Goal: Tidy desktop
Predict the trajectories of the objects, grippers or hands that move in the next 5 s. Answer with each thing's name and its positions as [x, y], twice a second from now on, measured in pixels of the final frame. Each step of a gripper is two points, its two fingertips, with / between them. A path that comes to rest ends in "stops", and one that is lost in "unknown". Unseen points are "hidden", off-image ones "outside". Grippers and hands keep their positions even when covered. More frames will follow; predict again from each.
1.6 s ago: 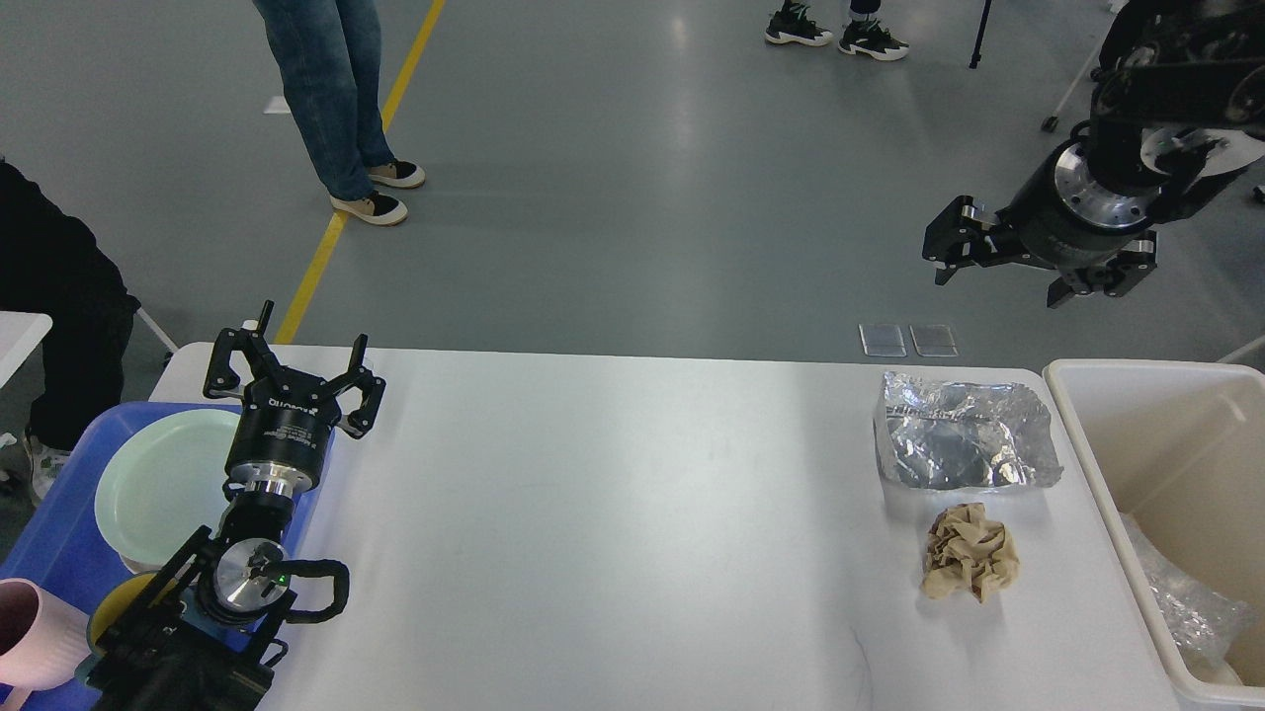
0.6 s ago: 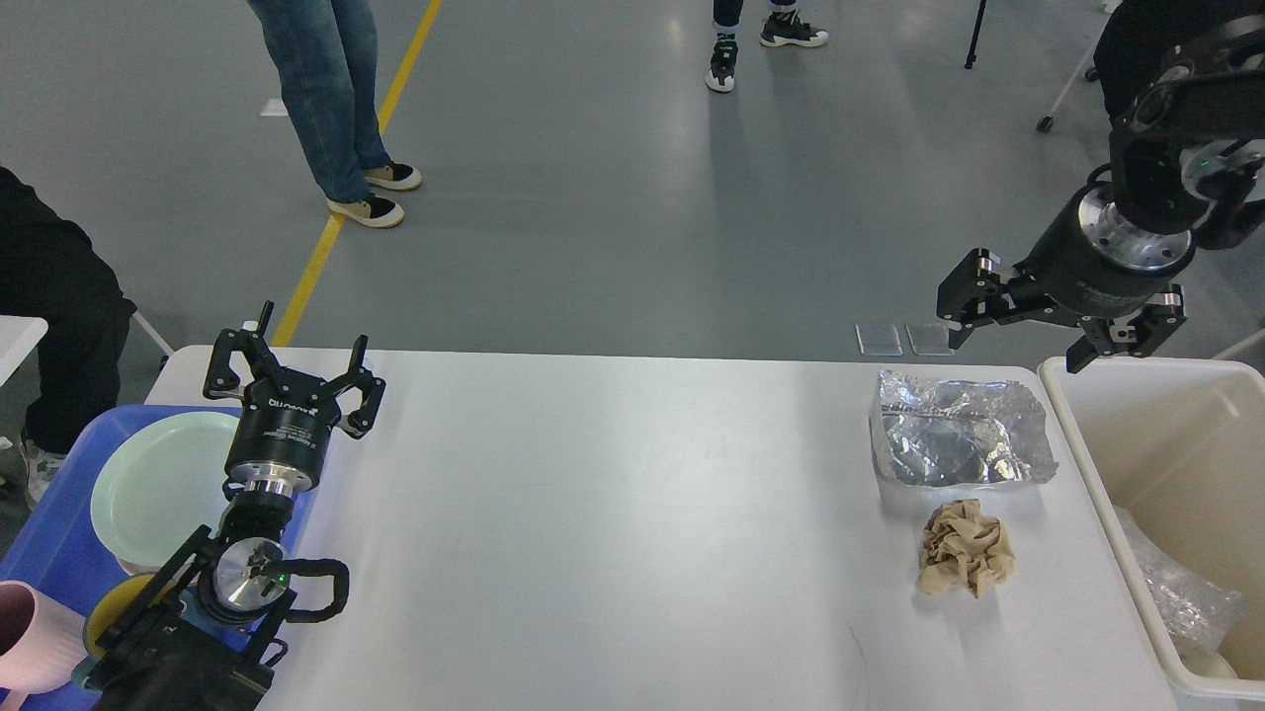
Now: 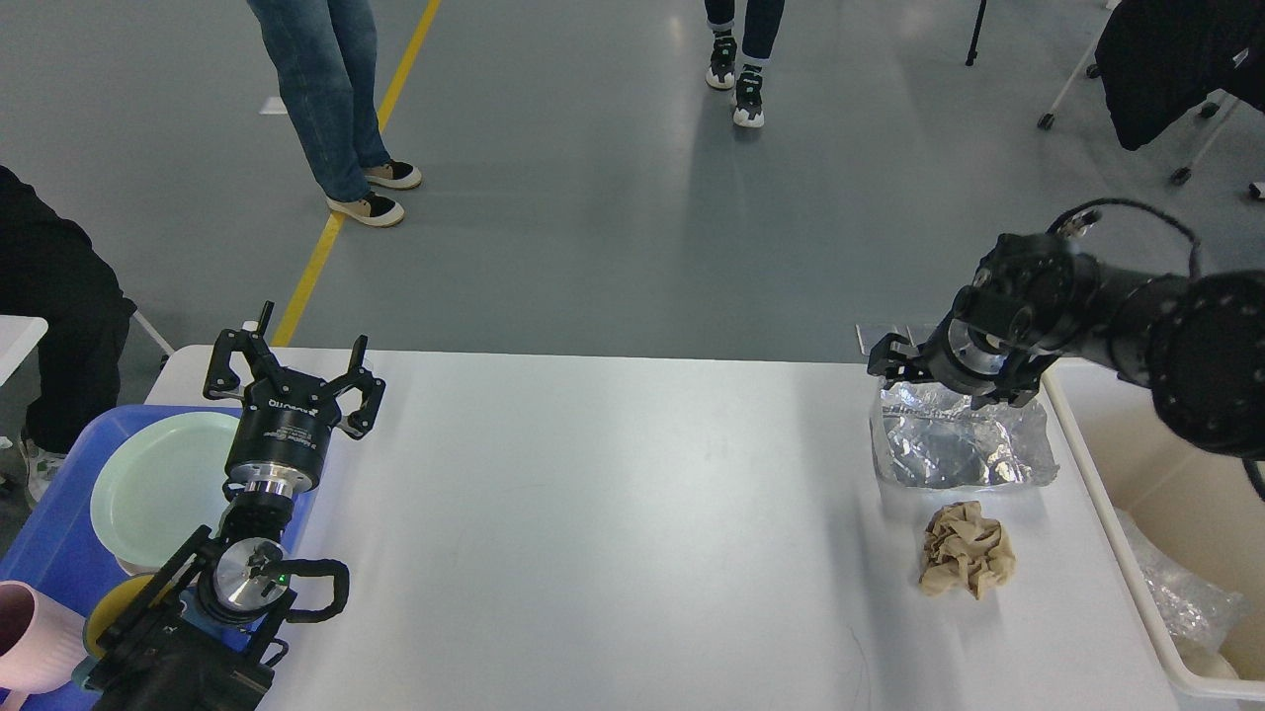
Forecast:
crumpled aluminum foil tray: [965, 433] [965, 432] [965, 431] [965, 431] [968, 407] [971, 383] [997, 376] [1083, 391] [1168, 388] [1228, 389] [1252, 449]
robot's right gripper: [885, 386]/[964, 402] [870, 425]/[944, 431] [861, 446]/[935, 454] [871, 456]/[927, 462] [891, 460]/[891, 460] [893, 434]/[893, 434] [898, 394]/[898, 394] [961, 399]/[961, 399] [1027, 349]/[1027, 349] [1198, 346]/[1198, 346] [1223, 405]/[1223, 405]

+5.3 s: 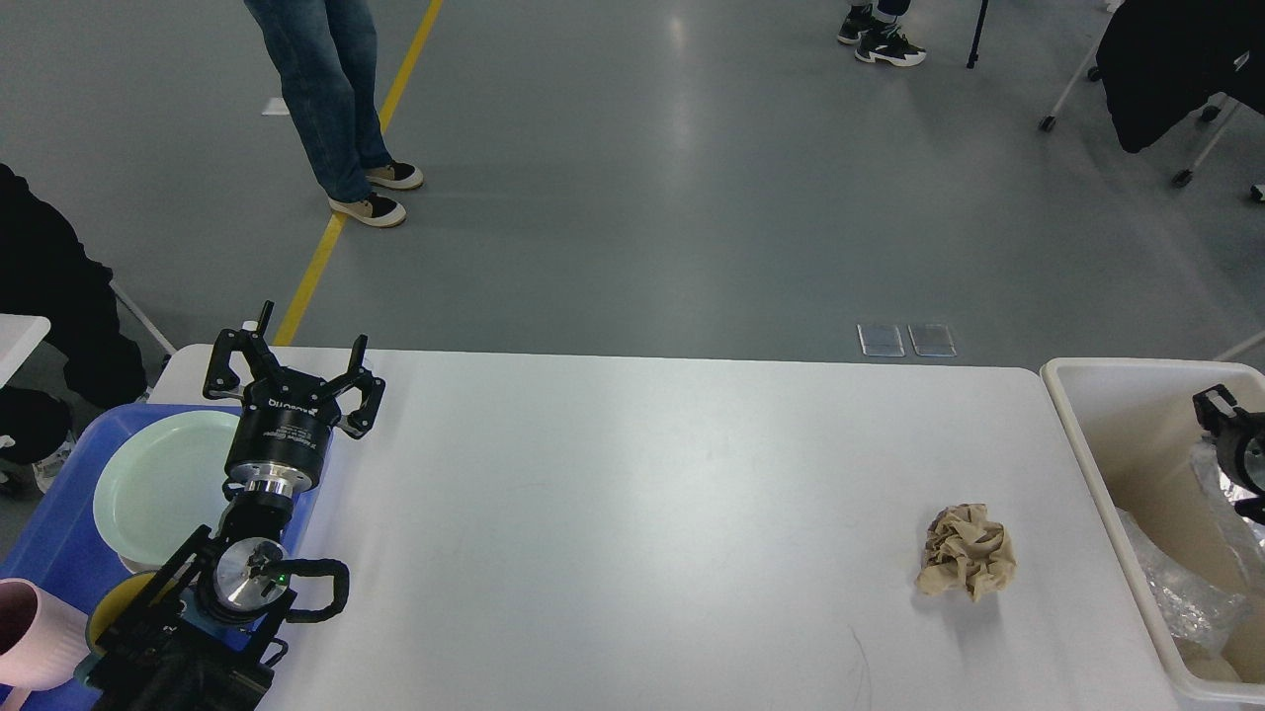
crumpled aluminum foil tray: [1245, 513] [1230, 544] [1197, 580] [1184, 586] stops
robot's right gripper: [1227, 454]/[1227, 454] [1188, 515]/[1188, 515] [1198, 465]/[1235, 541] [1154, 376]/[1214, 438] [1052, 370]/[1149, 395] [975, 392]/[1089, 401] [941, 415]/[1060, 436] [990, 453]/[1094, 484] [964, 502]/[1050, 541] [943, 539]/[1022, 581] [962, 555]/[978, 565]

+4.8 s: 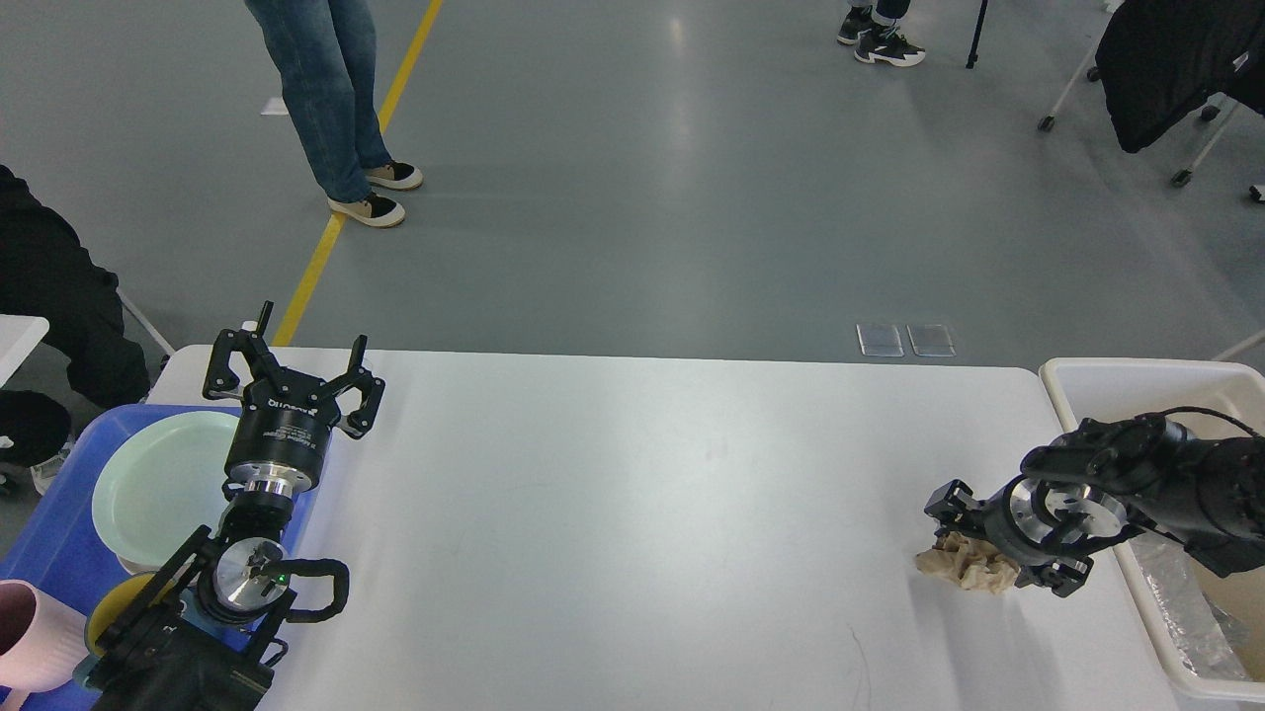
crumpled brown paper ball: [968, 555] [962, 552] [962, 525] [964, 460] [1009, 402] [1125, 365] [1195, 450] [1250, 559] [1245, 567] hidden hidden
robot's right gripper: [942, 536]/[1013, 579] [965, 560]/[965, 560] [968, 546]/[968, 546] [973, 435]/[973, 435] [990, 451]/[990, 451] [1148, 379]/[1148, 379] [1230, 470]/[1230, 470] outside [1210, 567]/outside [1215, 560]/outside [1259, 405]/outside

